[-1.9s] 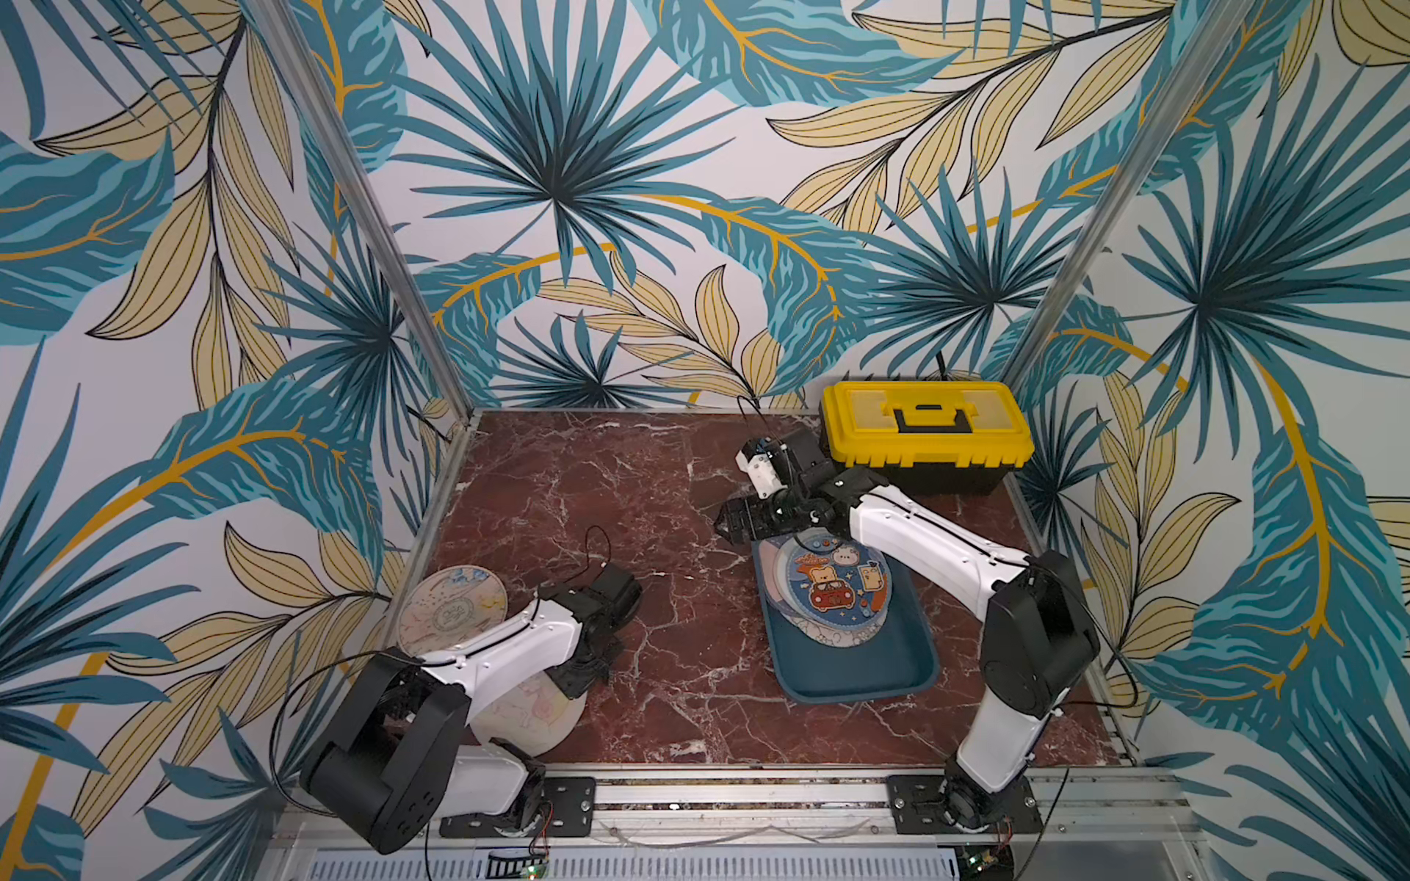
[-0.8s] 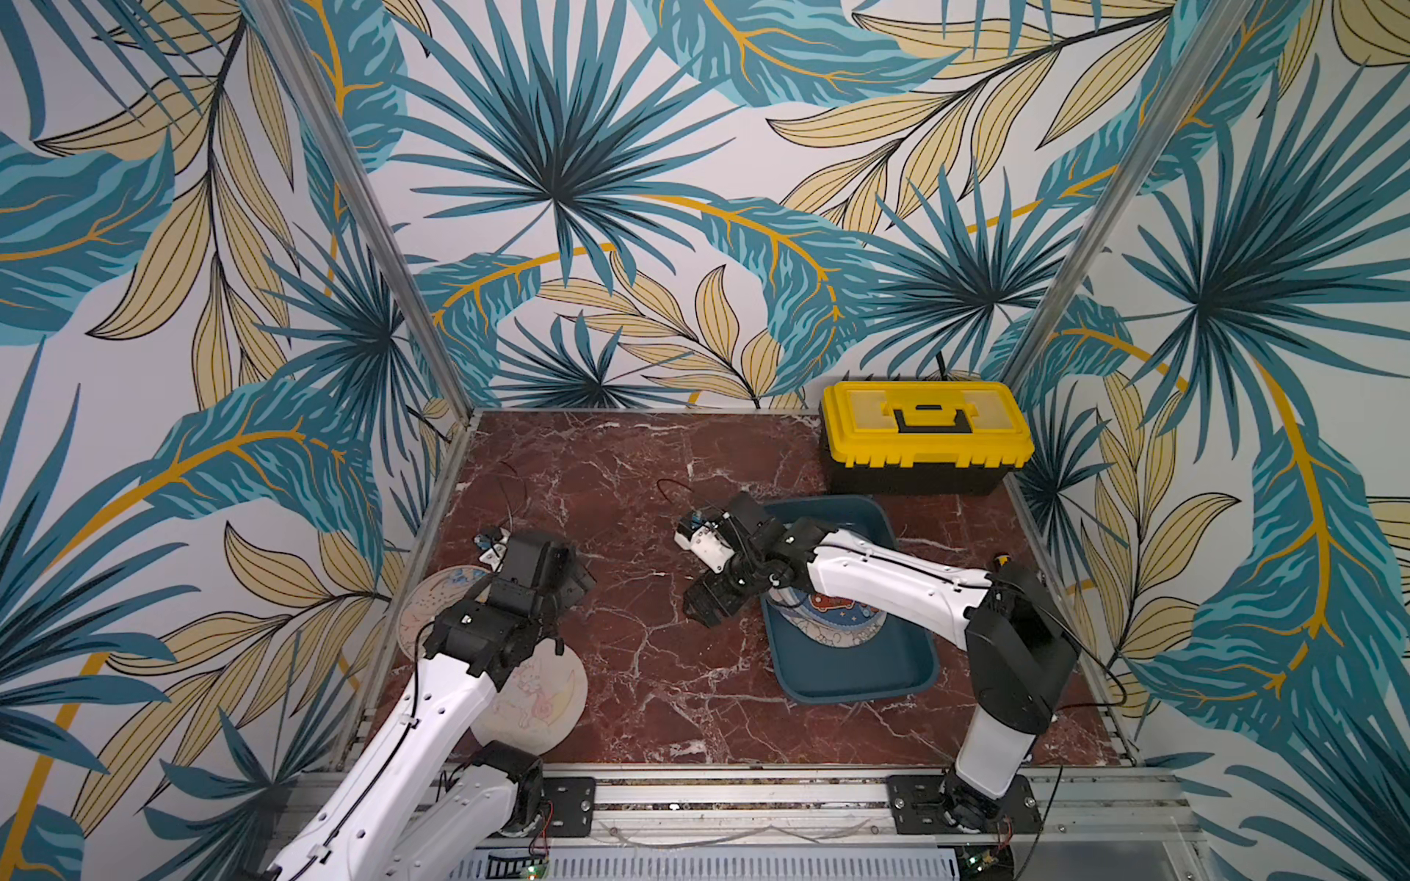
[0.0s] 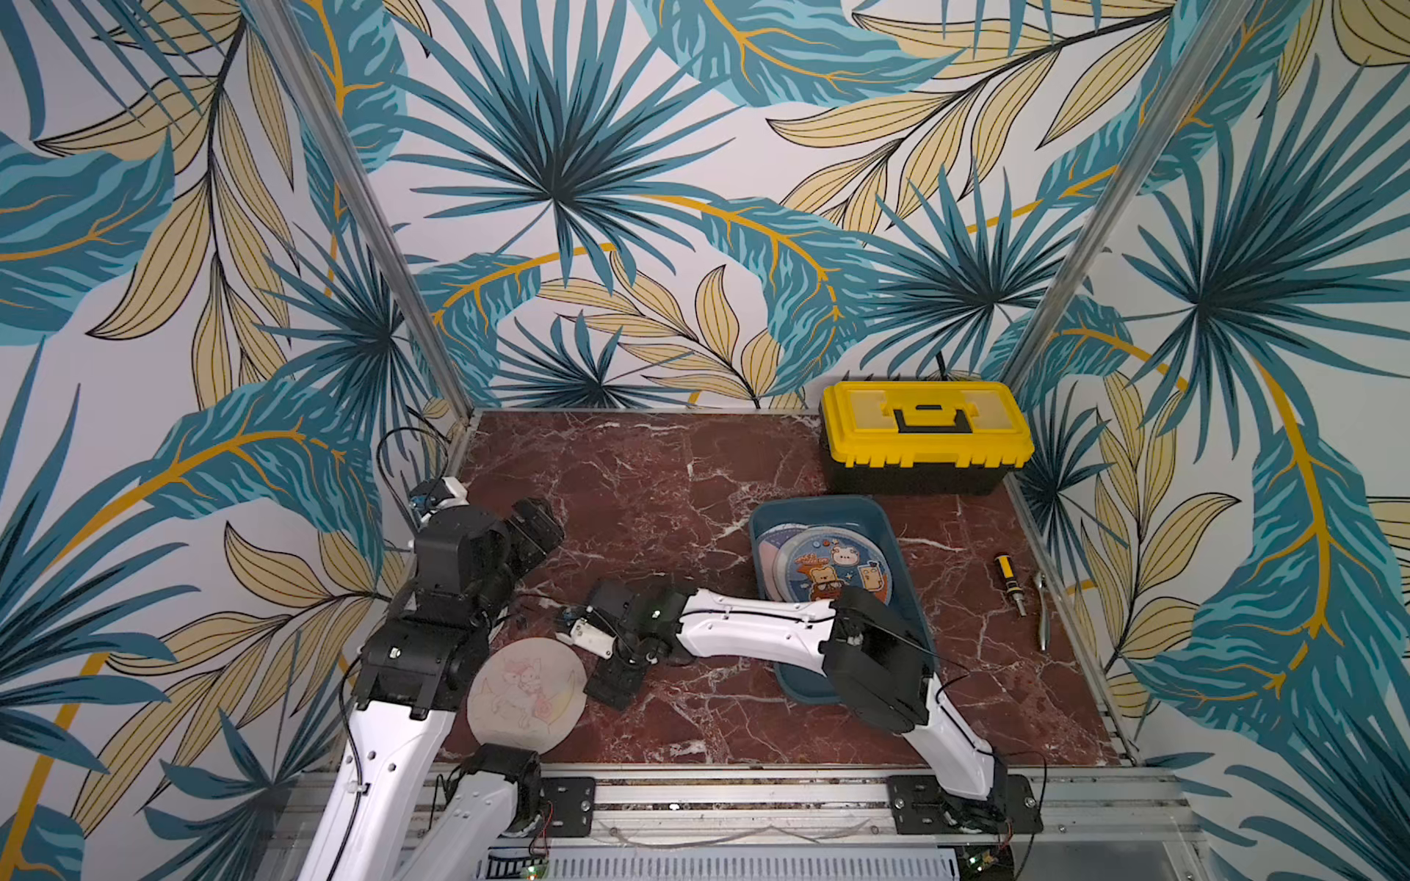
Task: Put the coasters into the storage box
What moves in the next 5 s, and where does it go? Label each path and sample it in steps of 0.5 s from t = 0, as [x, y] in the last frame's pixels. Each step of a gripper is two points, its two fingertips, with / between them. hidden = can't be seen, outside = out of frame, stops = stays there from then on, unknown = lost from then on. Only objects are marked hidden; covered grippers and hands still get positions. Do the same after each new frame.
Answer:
pale pink round coaster: [526, 696] [525, 696] [522, 698] [520, 700] [568, 654] [619, 577] [687, 511] [768, 487] [806, 528] [817, 563] [821, 570]
robot's right gripper: [596, 698]/[621, 645] [565, 705]/[586, 653] [558, 696]/[570, 662] [564, 684]/[564, 683] [597, 658]/[598, 656] [645, 585]/[646, 584] [707, 521]/[709, 520] [804, 500]/[806, 499] [821, 545]/[823, 545] [845, 578]/[846, 578] [836, 596]/[866, 592]

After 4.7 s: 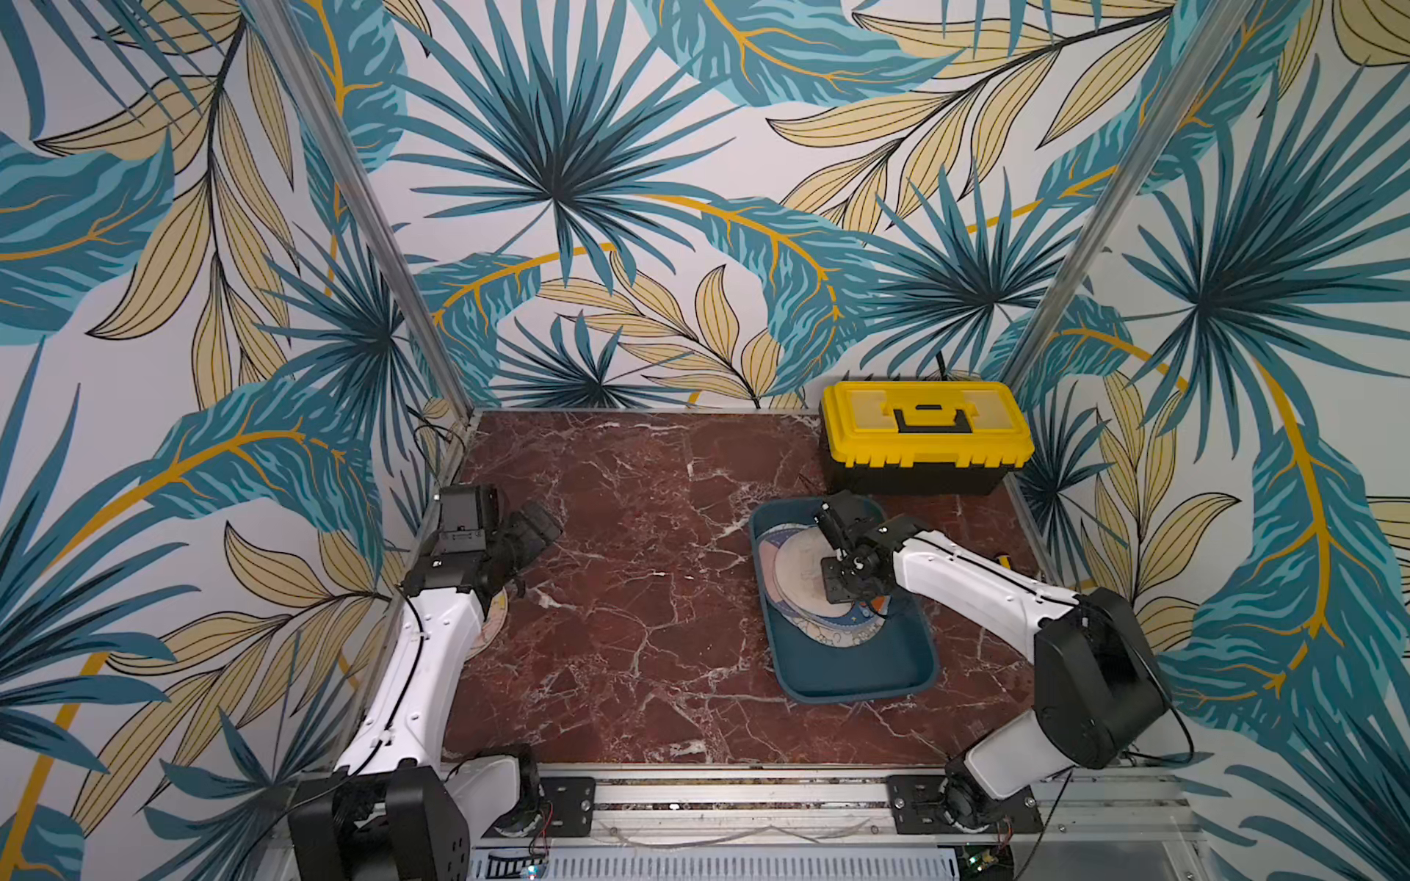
round coaster with pastel pattern: [452, 612] [452, 614] [452, 616] [452, 619] [452, 619] [452, 619] [452, 619] [452, 619] [457, 617] [508, 567] [575, 498]
robot's left gripper: [506, 560]/[549, 519] [509, 562]/[552, 521] [495, 579]/[540, 538] [463, 602]/[512, 561] [461, 620]/[510, 583] [464, 632]/[512, 597] [478, 620]/[509, 594] [490, 611]/[497, 605] [497, 606]/[499, 605] [535, 550]/[536, 549] [595, 506]/[597, 504]
robot's right gripper: [847, 587]/[849, 587] [834, 596]/[874, 590] [834, 569]/[893, 562] [794, 553]/[847, 546] [748, 531]/[796, 520] [735, 529]/[782, 517] [727, 523]/[773, 511] [725, 527]/[772, 515] [724, 528]/[770, 515] [711, 531]/[756, 513] [687, 546]/[724, 520]

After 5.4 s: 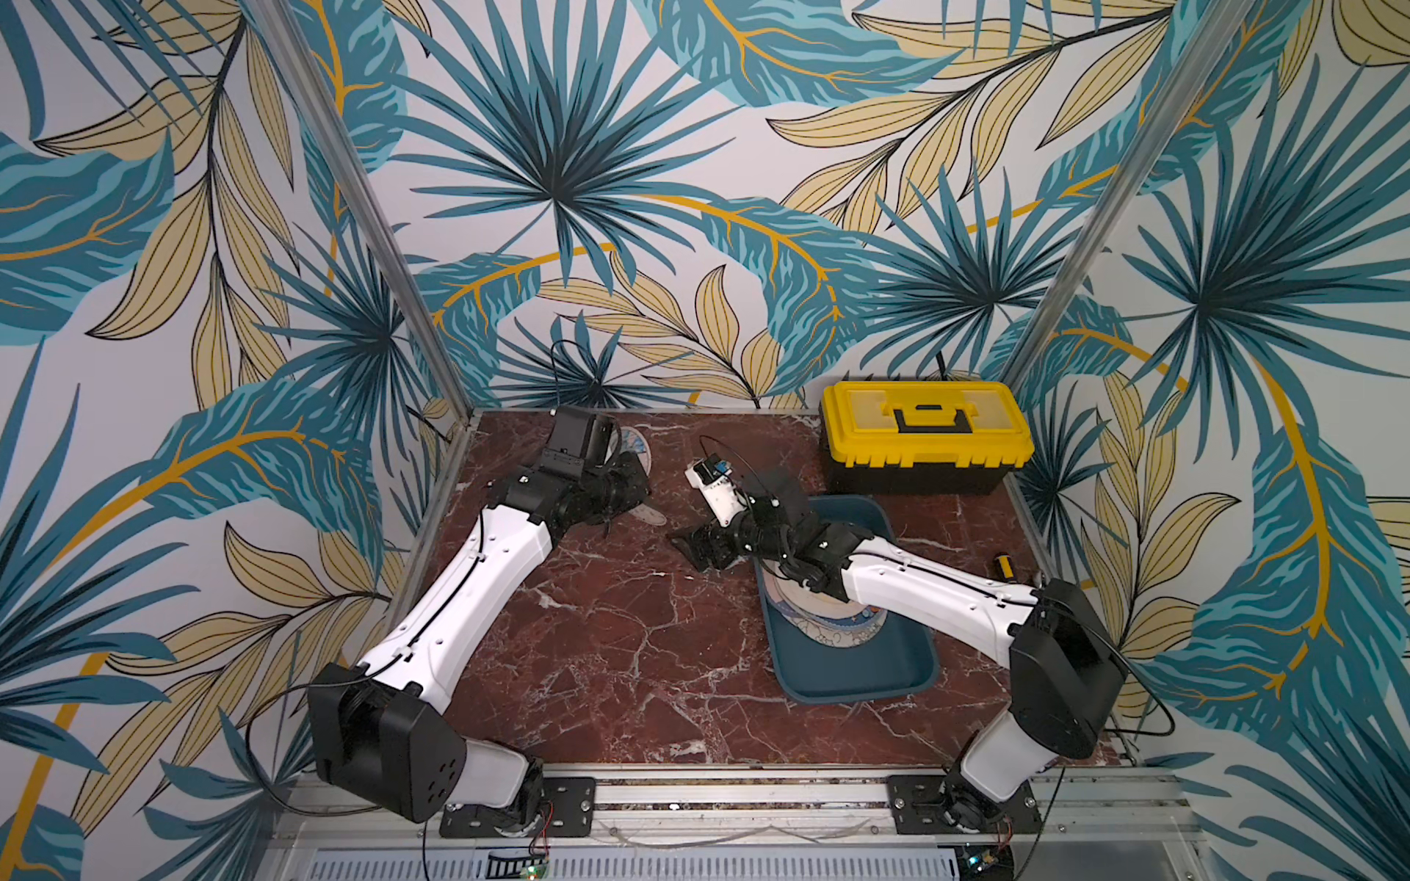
round coaster with pastel pattern: [628, 474] [676, 458] [695, 464] [719, 471] [767, 479] [794, 502] [805, 534] [817, 566] stops
robot's left gripper: [643, 486]/[645, 485] [692, 478]/[694, 476] [700, 479]/[711, 474] [678, 472]/[729, 456] [620, 448]/[670, 428] [606, 475]/[658, 455] [599, 484]/[651, 464] [588, 497]/[641, 477] [561, 504]/[615, 482] [516, 523]/[572, 498] [513, 546]/[569, 530]
robot's right gripper: [668, 536]/[702, 508] [675, 512]/[700, 493] [701, 495]/[703, 494] [729, 494]/[730, 494] [784, 497]/[785, 497] [806, 523]/[807, 523] [822, 568]/[823, 568] [824, 591]/[853, 595] [830, 589]/[889, 594] [862, 543]/[922, 544] [883, 534]/[939, 533]

